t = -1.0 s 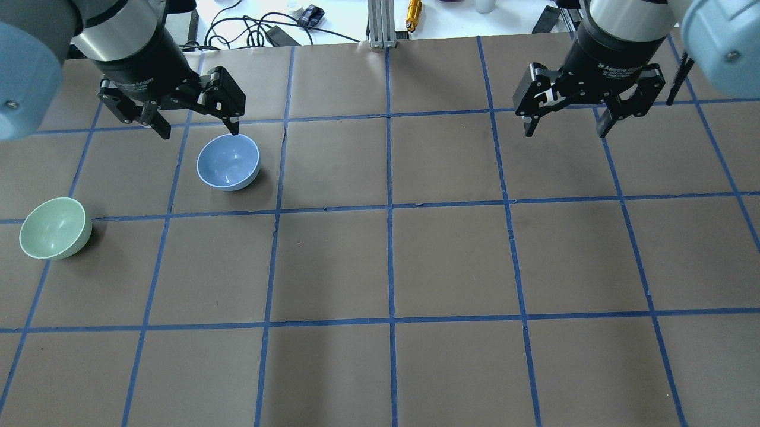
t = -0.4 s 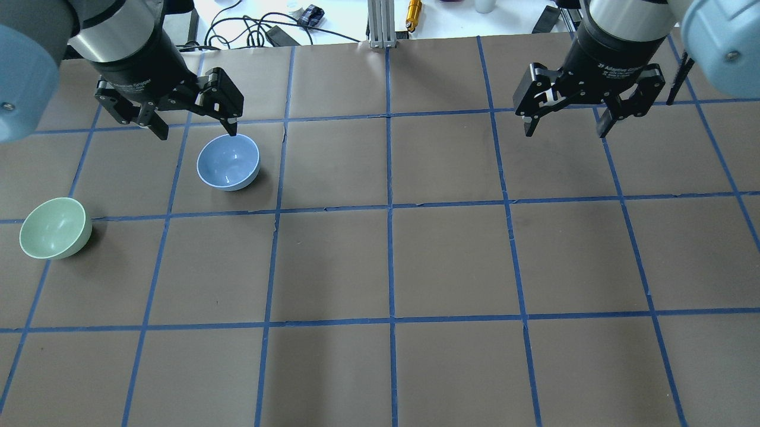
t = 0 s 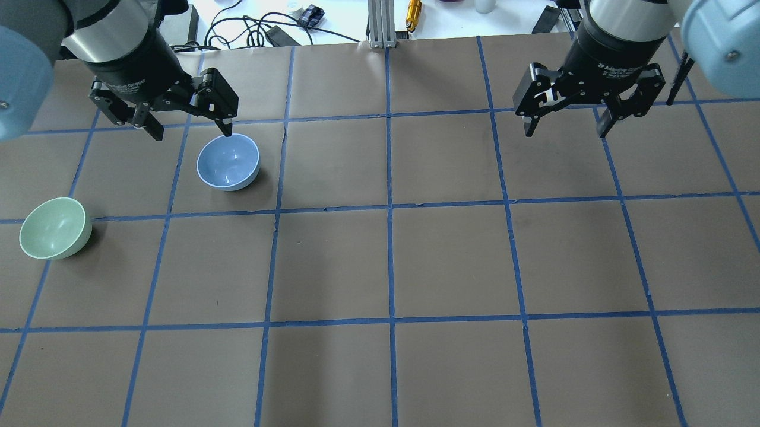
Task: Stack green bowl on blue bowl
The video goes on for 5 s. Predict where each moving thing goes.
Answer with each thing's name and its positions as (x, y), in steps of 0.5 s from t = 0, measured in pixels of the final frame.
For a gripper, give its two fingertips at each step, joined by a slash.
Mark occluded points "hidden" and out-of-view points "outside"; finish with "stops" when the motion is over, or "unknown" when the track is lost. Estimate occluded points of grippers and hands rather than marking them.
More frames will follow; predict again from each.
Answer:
green bowl: (56, 228) (56, 228) (56, 228) (56, 228) (56, 228) (56, 228) (56, 228) (56, 230) (86, 197) (134, 151) (183, 130)
robot's left gripper: (165, 135)/(227, 131) (110, 130)/(170, 128) (24, 159)/(77, 158) outside/(31, 188) outside/(30, 208) (8, 223)/(45, 221) (23, 233)/(44, 233) (32, 229)/(33, 229) (55, 193)/(56, 193) (107, 149)/(108, 149) (156, 132)/(157, 132)

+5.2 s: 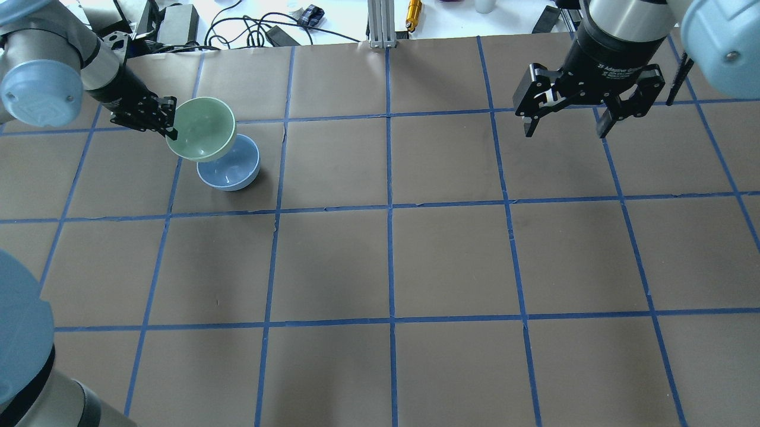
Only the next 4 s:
green bowl: (201, 129) (219, 143) (224, 155) stops
robot's left gripper: (173, 136)/(174, 136) (195, 149)/(196, 149) (195, 156)/(197, 155) (176, 148)/(206, 143) (173, 129)/(217, 125) (182, 133)/(234, 126) (172, 134)/(232, 127) stops

